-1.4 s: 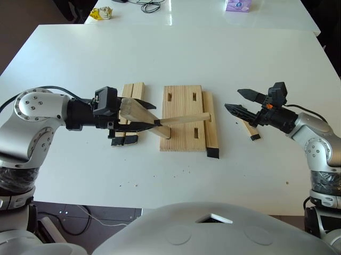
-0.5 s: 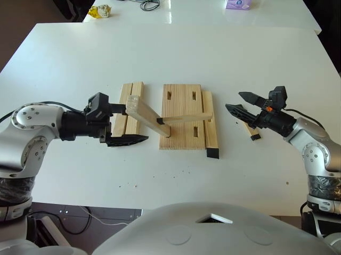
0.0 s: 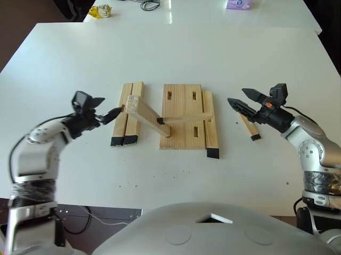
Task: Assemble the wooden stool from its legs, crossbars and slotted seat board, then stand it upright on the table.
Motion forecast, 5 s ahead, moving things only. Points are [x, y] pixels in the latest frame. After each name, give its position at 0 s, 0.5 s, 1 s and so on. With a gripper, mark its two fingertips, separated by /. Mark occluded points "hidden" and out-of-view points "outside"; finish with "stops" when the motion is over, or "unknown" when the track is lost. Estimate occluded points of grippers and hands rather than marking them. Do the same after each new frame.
wooden leg with black tip: [122, 114] [122, 114] [122, 114] [120, 114] [118, 113] [117, 112] [110, 96] [93, 26] [127, 5] [161, 9] [181, 20]
left gripper: [105, 98]/[123, 108] [106, 106]/[125, 111] [108, 115]/[127, 114] [108, 120]/[127, 119] [108, 123]/[126, 124] [106, 124]/[122, 126] [100, 111]/[115, 111] [89, 48]/[105, 45] [124, 0]/[142, 2] [152, 6]/[169, 22] [161, 31]/[176, 56]
right gripper: [241, 89]/[228, 98] [242, 90]/[228, 99] [244, 91]/[229, 99] [243, 94]/[228, 101] [242, 97]/[226, 104] [240, 100]/[225, 106] [245, 94]/[230, 97] [261, 54]/[247, 51] [237, 0]/[217, 0] [246, 0]/[225, 0] [250, 0]/[229, 0]

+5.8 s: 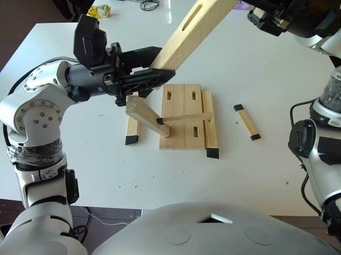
slotted wooden seat board: [182, 116] [182, 116] [182, 116] [182, 116] [182, 116] [181, 116] [181, 115] [182, 115] [180, 114] [179, 113] [177, 110]
wooden leg with pale end: [147, 116] [147, 116] [147, 116] [147, 116] [146, 116] [145, 116] [145, 115] [145, 114] [144, 113] [142, 111] [140, 107]
wooden crossbar: [185, 118] [185, 118] [185, 118] [185, 118] [185, 118] [183, 118] [183, 117] [184, 116] [182, 115] [180, 113] [177, 110]
wooden leg with black tip: [194, 29] [198, 23] [232, 48] [244, 78] [232, 105] [229, 111] [229, 110] [228, 107] [225, 106] [222, 104] [217, 101]
left gripper: [164, 48]/[176, 72] [165, 42]/[171, 68] [123, 26]/[136, 42] [77, 29]/[93, 22] [54, 46]/[61, 30] [68, 50]/[78, 36] [80, 50]/[92, 38] [89, 51]/[101, 39] [96, 54]/[108, 43] [103, 58]/[115, 47] [110, 62]/[121, 50]
right gripper: [234, 0]/[213, 0] [241, 0]/[220, 0] [239, 31]/[229, 41] [229, 65]/[227, 81] [218, 91]/[216, 108] [215, 98]/[213, 115] [216, 98]/[214, 115] [213, 97]/[213, 114] [210, 96]/[211, 114] [207, 94]/[208, 111] [203, 92]/[204, 108]

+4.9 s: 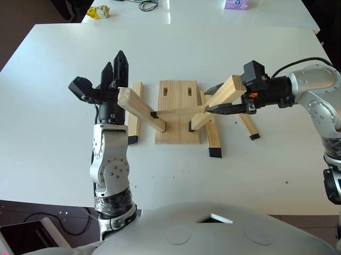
slotted wooden seat board: [177, 112] [175, 110] [173, 108] [173, 108] [174, 108] [175, 107] [168, 102] [171, 98] [180, 99] stops
wooden leg with pale end: [141, 109] [138, 107] [136, 106] [135, 104] [137, 103] [138, 102] [130, 93] [133, 88] [143, 88] [146, 88] [143, 88]
wooden crossbar: [178, 112] [175, 110] [173, 108] [172, 107] [174, 107] [175, 107] [167, 101] [169, 97] [178, 97] [181, 96] [178, 96]
wooden leg with black tip: [218, 103] [213, 101] [209, 98] [207, 98] [209, 99] [210, 100] [200, 97] [200, 93] [210, 93] [212, 92] [209, 92]
left gripper: [109, 62]/[120, 50] [111, 63]/[124, 52] [108, 64]/[122, 53] [109, 64]/[122, 54] [112, 64]/[126, 53] [116, 64]/[129, 52] [86, 38]/[98, 21] [79, 27]/[93, 10] [133, 22]/[158, 14] [153, 15]/[179, 12] [151, 8]/[170, 7]
right gripper: [204, 93]/[205, 109] [197, 93]/[198, 109] [193, 91]/[194, 106] [192, 90]/[193, 106] [194, 92]/[194, 107] [195, 93]/[195, 109] [187, 89]/[185, 104] [188, 85]/[185, 99] [198, 85]/[196, 99] [200, 84]/[198, 99] [197, 84]/[195, 98]

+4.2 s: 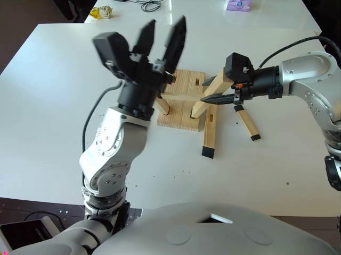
slotted wooden seat board: [183, 99] [181, 99] [179, 98] [178, 97] [183, 98] [193, 103] [187, 105] [188, 105] stops
wooden leg with pale end: [148, 89] [145, 88] [142, 88] [140, 87] [147, 88] [161, 96] [157, 98] [159, 99] [161, 100] stops
wooden crossbar: [182, 97] [180, 96] [177, 96] [175, 95] [181, 95] [194, 101] [191, 105] [192, 106] stops
wooden leg with black tip: [214, 92] [211, 92] [208, 91] [206, 91] [213, 90] [229, 93] [224, 99] [227, 100] [230, 101] stops
wooden leg with black tip: [210, 124] [210, 124] [209, 123] [208, 123] [213, 124] [222, 127] stops
left gripper: [155, 19]/[184, 15] [153, 12]/[176, 10] [151, 5]/[167, 4] [134, 14]/[143, 13] [91, 76]/[95, 73] [158, 100]/[162, 98] [152, 93]/[156, 92] [151, 60]/[157, 59] [151, 26]/[158, 26] [151, 1]/[159, 1] [156, 8]/[163, 7]
right gripper: [202, 84]/[200, 99] [199, 84]/[197, 99] [196, 83]/[194, 98] [195, 83]/[193, 98] [201, 83]/[200, 98] [215, 87]/[215, 102] [210, 88]/[210, 104] [210, 64]/[207, 84] [210, 41]/[203, 63] [213, 21]/[203, 43] [228, 12]/[219, 25]

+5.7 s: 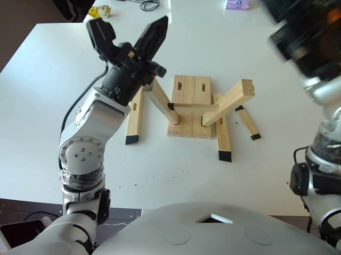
slotted wooden seat board: [191, 106] [190, 106] [189, 106] [189, 106] [190, 106] [187, 108] [184, 109] [179, 107] [178, 107] [181, 110] [184, 118]
wooden leg with pale end: [159, 100] [158, 100] [158, 100] [158, 99] [158, 98] [149, 95] [138, 84] [130, 75] [129, 73] [139, 68] [157, 63]
wooden crossbar: [193, 107] [192, 107] [191, 107] [191, 106] [191, 107] [182, 108] [164, 104] [148, 94] [146, 92] [148, 90] [152, 88]
wooden leg with black tip: [229, 103] [228, 102] [226, 101] [227, 101] [227, 103] [216, 106] [190, 110] [162, 109] [157, 108] [148, 108] [136, 103]
left gripper: [164, 18]/[167, 16] [162, 20]/[166, 19] [145, 18]/[150, 17] [96, 29]/[104, 29] [161, 138]/[163, 140] [170, 116]/[172, 118] [162, 111]/[163, 112] [151, 102]/[153, 104] [155, 112]/[156, 114] [158, 119]/[160, 122] [150, 112]/[152, 114]
right gripper: [250, 0]/[242, 0] [238, 9]/[232, 9] [237, 19]/[230, 20] [261, 39]/[250, 46] [216, 92]/[215, 100] [200, 106]/[200, 109] [191, 117]/[190, 120] [191, 98]/[191, 100] [200, 88]/[199, 90] [205, 109]/[205, 111] [204, 130]/[204, 132]

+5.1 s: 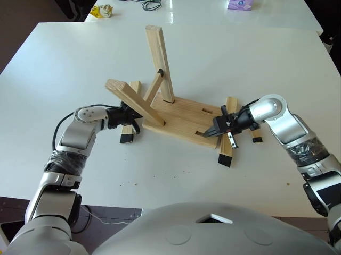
wooden crossbar: [153, 88] [152, 87] [155, 86] [166, 81] [180, 75] [188, 72] stops
wooden leg with black tip: [134, 102] [130, 97] [133, 96] [161, 86] [196, 73] [217, 65] [217, 65] stops
left gripper: [149, 110]/[150, 113] [127, 94]/[128, 96] [152, 136]/[153, 137] [159, 133]/[160, 134] [162, 118]/[163, 120] [160, 109]/[161, 111] [144, 107]/[146, 108] [130, 99]/[132, 100] [118, 85]/[121, 85] [120, 87]/[122, 85] [120, 89]/[124, 88]
right gripper: [203, 134]/[204, 136] [205, 112]/[205, 114] [208, 100]/[208, 102] [208, 108]/[208, 110] [208, 120]/[208, 122] [210, 124]/[210, 126] [225, 106]/[225, 108] [238, 103]/[238, 105] [250, 123]/[249, 125] [247, 127]/[246, 130] [246, 130]/[244, 132]

